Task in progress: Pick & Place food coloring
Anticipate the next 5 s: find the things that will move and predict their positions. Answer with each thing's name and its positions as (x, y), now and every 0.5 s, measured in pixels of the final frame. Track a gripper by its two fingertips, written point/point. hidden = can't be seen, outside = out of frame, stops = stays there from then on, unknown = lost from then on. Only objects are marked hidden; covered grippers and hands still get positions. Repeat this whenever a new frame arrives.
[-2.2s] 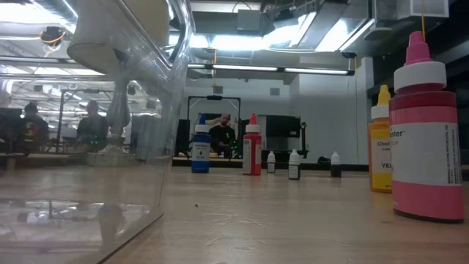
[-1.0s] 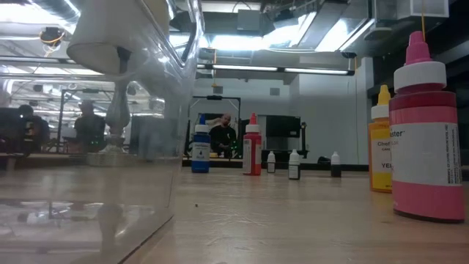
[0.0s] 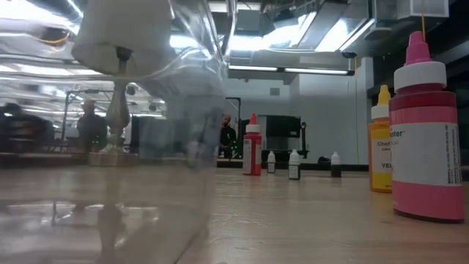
robot's left gripper: outside outside outside outside outside outside (203, 33)/(211, 22) (286, 82)/(291, 74) (302, 134)/(307, 133) (293, 147)/(298, 148) (297, 160)/(301, 163)
robot's right gripper: outside outside (287, 5)/(276, 19) (295, 71)/(281, 81) (299, 119)/(287, 125) (298, 142)/(286, 146) (287, 59)/(281, 63) (321, 14)/(315, 20) (333, 20)/(325, 25) stops

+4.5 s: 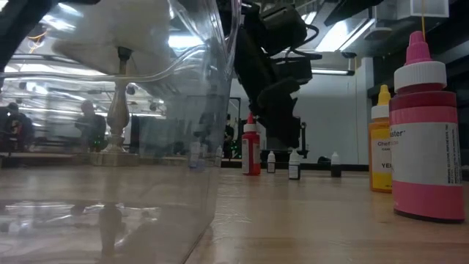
small white-labeled dropper bottle: (294, 165) (294, 165) (294, 165) (295, 161) (283, 68) hidden (117, 6) (101, 89) (105, 167) stops
robot's left gripper: (293, 147)/(298, 148) (297, 160)/(301, 163) (298, 160)/(301, 162) (300, 156)/(302, 156) (295, 64)/(297, 62) outside outside (135, 92)/(134, 84) (134, 164)/(133, 165) (124, 163)/(122, 163) outside
robot's right gripper: (333, 20)/(325, 25) (333, 20)/(325, 24) (333, 20)/(325, 24) (333, 20)/(325, 25) (334, 17)/(324, 22) outside/(314, 3) (308, 0)/(298, 6) (307, 4)/(296, 10) (308, 4)/(296, 10) (308, 5)/(296, 10) (314, 13)/(301, 18)

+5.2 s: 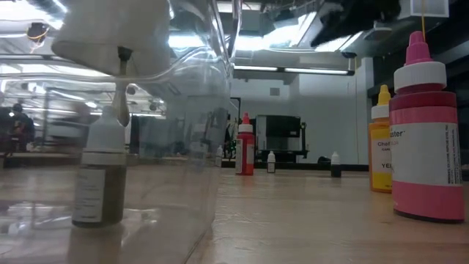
small dark pink-labeled dropper bottle: (336, 165) (336, 165) (336, 165) (336, 165) (336, 165) (336, 165) (333, 162) (327, 147) (320, 105) (312, 42) hidden
robot's left gripper: outside outside outside outside outside outside outside outside (214, 2)/outside outside outside
robot's right gripper: (322, 42)/(311, 46) (334, 110)/(330, 113) (352, 150)/(350, 150) (348, 159)/(346, 159) (341, 175)/(340, 175) (334, 176)/(334, 176) (334, 175)/(333, 175) (321, 156)/(320, 157) (323, 115)/(321, 117) (311, 49)/(308, 53) (273, 11)/(271, 16)

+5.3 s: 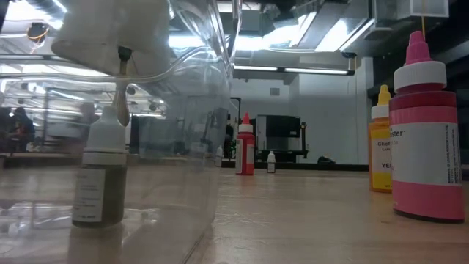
small dark pink-labeled dropper bottle: hidden hidden hidden hidden hidden hidden hidden hidden hidden (9, 48) (20, 43)
robot's left gripper: outside outside outside outside outside outside outside outside outside (64, 27)/(64, 9) (80, 39)/(85, 25)
robot's right gripper: outside/(255, 0) outside outside outside outside outside outside outside outside outside outside

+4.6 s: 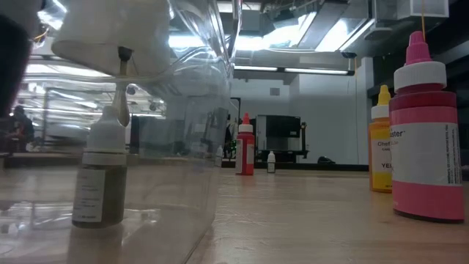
small dark pink-labeled dropper bottle: (9, 48) (23, 42) (7, 53) (33, 112) (73, 156) (18, 172) (11, 169) stops
robot's left gripper: (60, 36)/(60, 21) (91, 33)/(99, 17) (47, 39)/(59, 22) (89, 103)/(103, 95) (113, 145)/(130, 139) (60, 152)/(76, 146) (72, 85)/(96, 61) outside outside outside outside
robot's right gripper: outside outside outside outside outside outside outside outside (296, 20)/(289, 26) (282, 105)/(278, 109) (281, 140)/(283, 142)

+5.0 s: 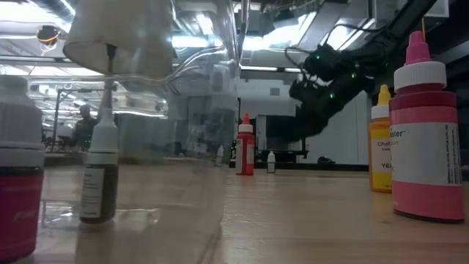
small white-labeled dropper bottle: (271, 163) (271, 163) (271, 163) (271, 163) (271, 163) (271, 163) (271, 163) (271, 163) (271, 163) (271, 163) (276, 136)
robot's right gripper: (281, 140)/(283, 142) (272, 165)/(275, 167) (268, 173)/(272, 174) (274, 178)/(277, 179) (277, 181)/(280, 180) (279, 178)/(281, 177) (275, 175)/(278, 175) (273, 173)/(275, 173) (270, 171)/(272, 170) (271, 171)/(272, 171) (275, 146)/(276, 146)

